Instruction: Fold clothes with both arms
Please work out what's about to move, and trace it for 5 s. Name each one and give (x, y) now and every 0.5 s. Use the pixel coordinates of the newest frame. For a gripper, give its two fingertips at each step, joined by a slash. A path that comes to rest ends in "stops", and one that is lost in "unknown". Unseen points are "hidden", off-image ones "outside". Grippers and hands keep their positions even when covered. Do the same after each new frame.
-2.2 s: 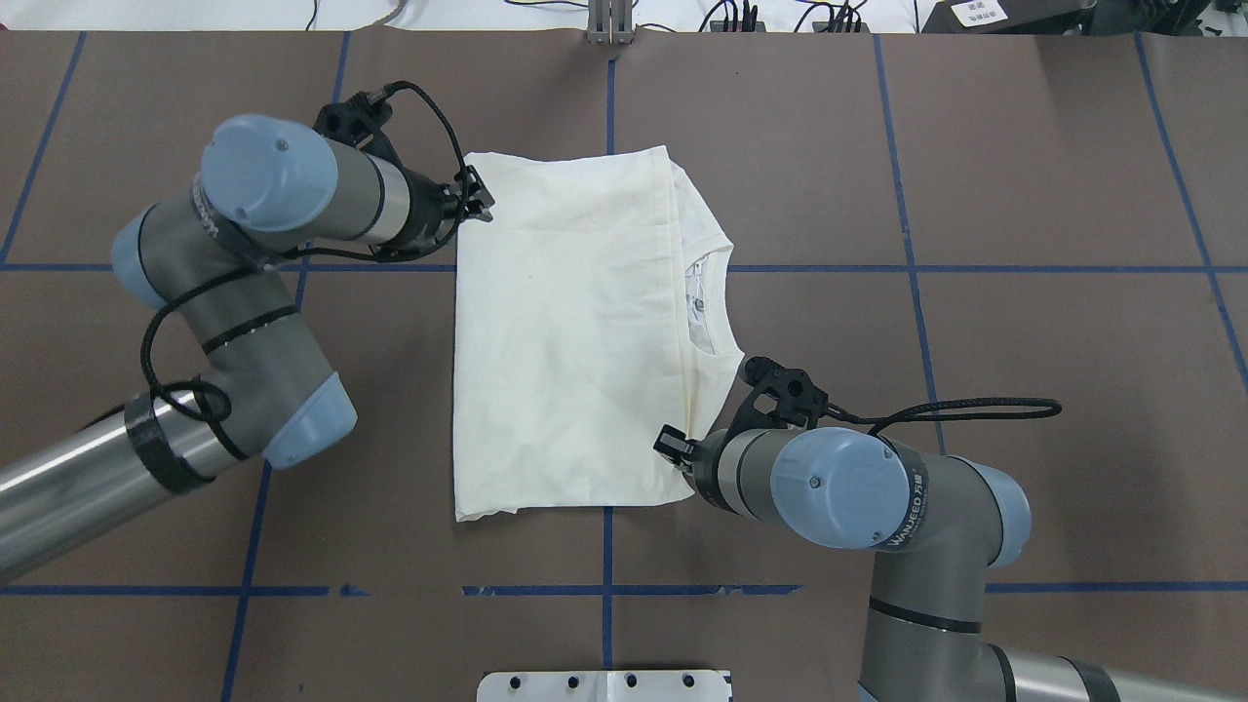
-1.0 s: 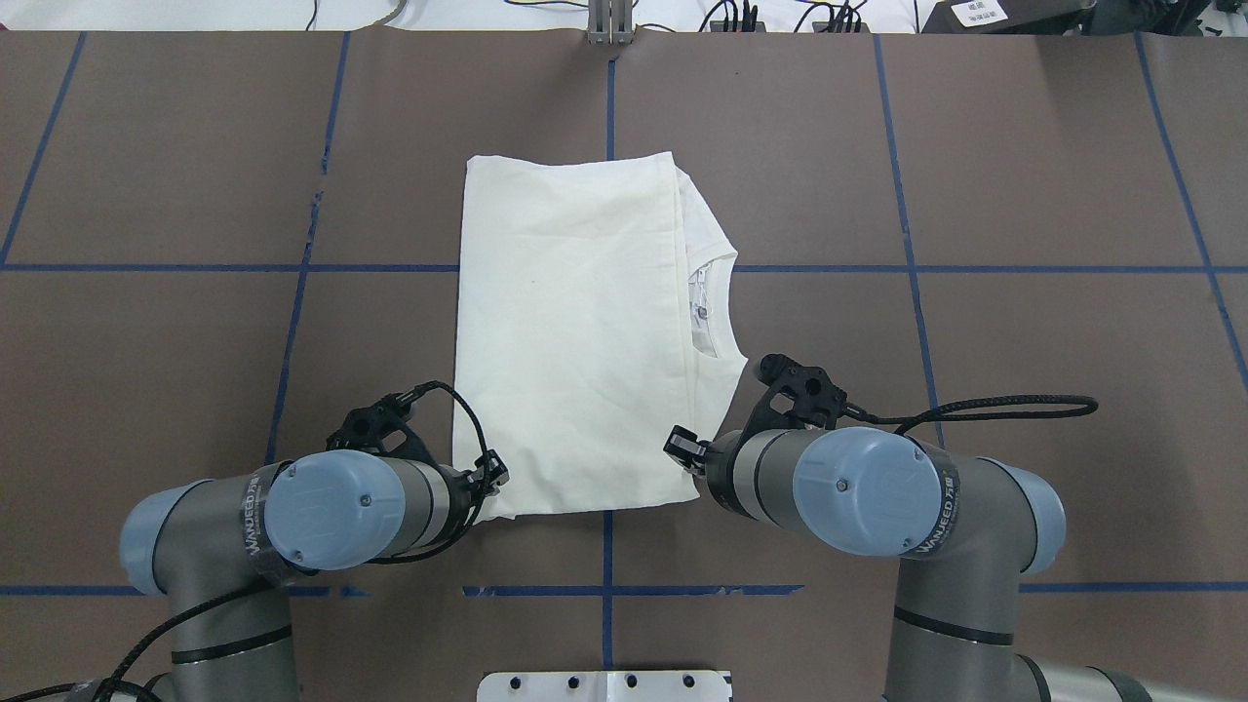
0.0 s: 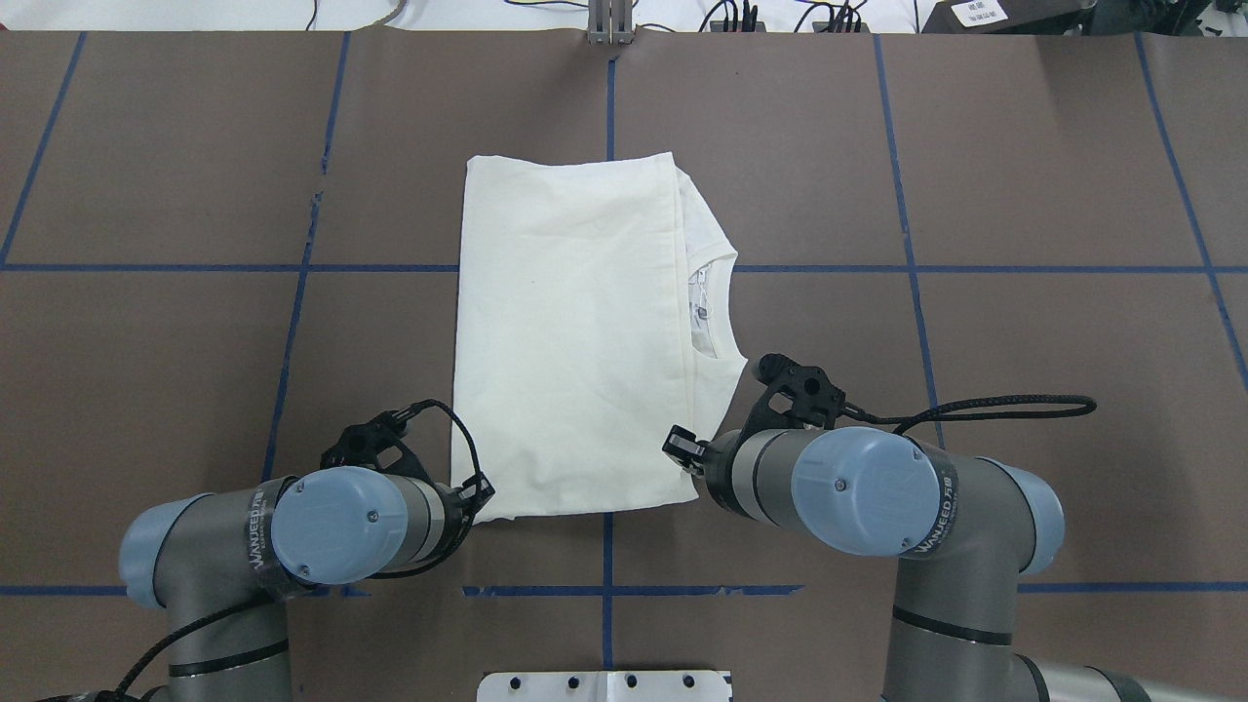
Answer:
white T-shirt: (589, 333) (598, 357) (606, 381) (612, 415) (614, 363) (624, 340) (621, 327) (616, 317) stops
robot's left gripper: (460, 518)/(465, 514) (468, 517)/(469, 516) (477, 528)/(478, 527) (479, 547)/(480, 547) (482, 402)/(483, 402) (487, 307)/(487, 306) (481, 251)/(482, 251) (479, 224)/(480, 224) (450, 219)/(464, 212) (459, 258)/(459, 258) (484, 288)/(484, 288)
robot's right gripper: (691, 463)/(691, 463) (691, 463)/(692, 463) (712, 478)/(713, 478) (735, 507)/(736, 507) (714, 354)/(714, 355) (702, 282)/(703, 283) (694, 260)/(695, 260) stops

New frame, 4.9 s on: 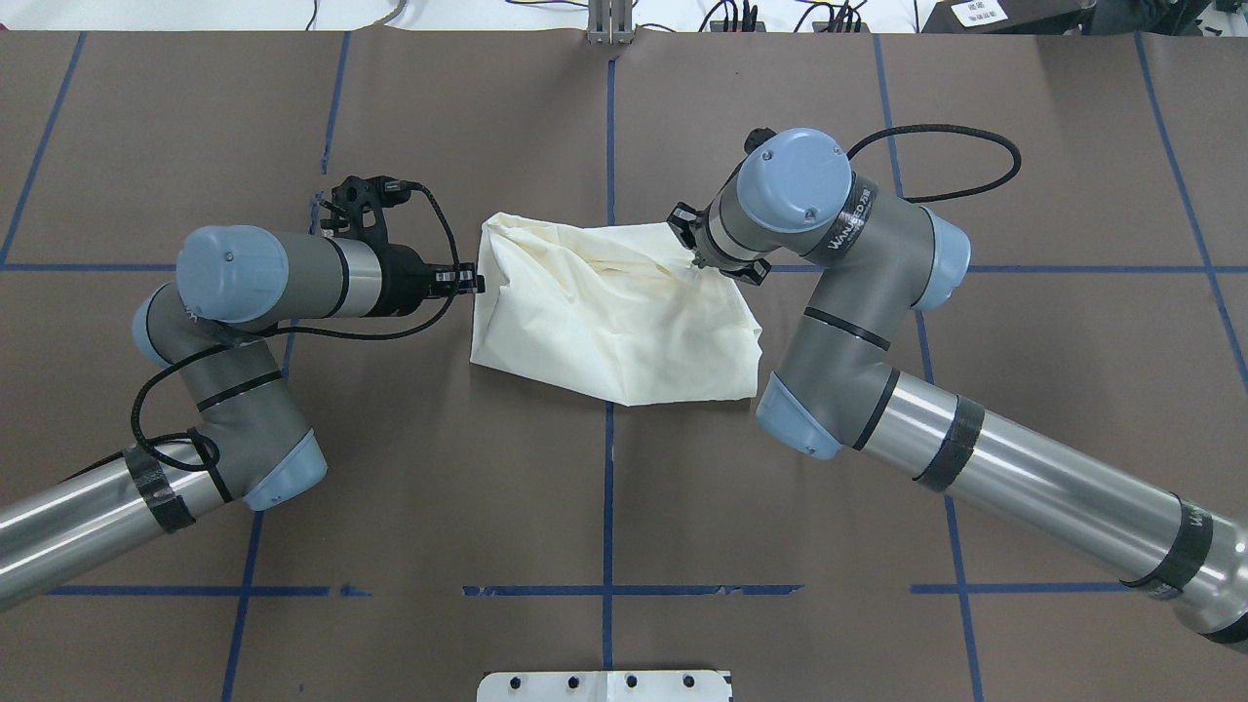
robot's left gripper: (482, 283)/(482, 283) (491, 326)/(491, 326) (492, 357)/(492, 357) (477, 389)/(477, 389) (501, 371)/(502, 371) (523, 336)/(523, 336) (501, 348)/(502, 348) (489, 353)/(490, 353) (478, 356)/(478, 355) (362, 310)/(363, 310) (109, 246)/(109, 247)
robot's right gripper: (701, 259)/(701, 260) (699, 259)/(700, 259) (701, 259)/(701, 260) (704, 258)/(705, 259) (708, 248)/(711, 250) (689, 227)/(738, 258) (683, 221)/(743, 258) (684, 221)/(744, 258) (686, 219)/(746, 256) (770, 200)/(833, 235) (1008, 164)/(1078, 189)

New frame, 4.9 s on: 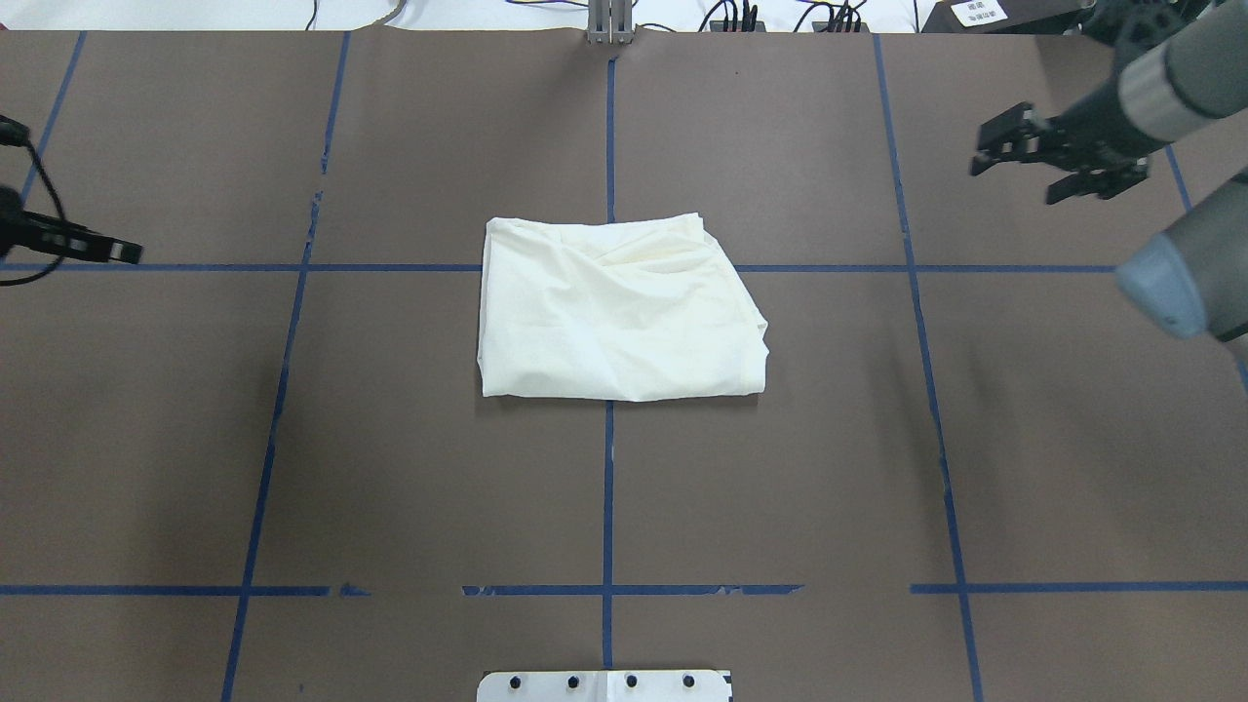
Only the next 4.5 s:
robot's left gripper: (146, 256)/(147, 256) outside outside outside outside outside outside outside outside outside
robot's right gripper: (968, 172)/(1037, 198) (1201, 184)/outside outside outside outside outside outside outside outside outside

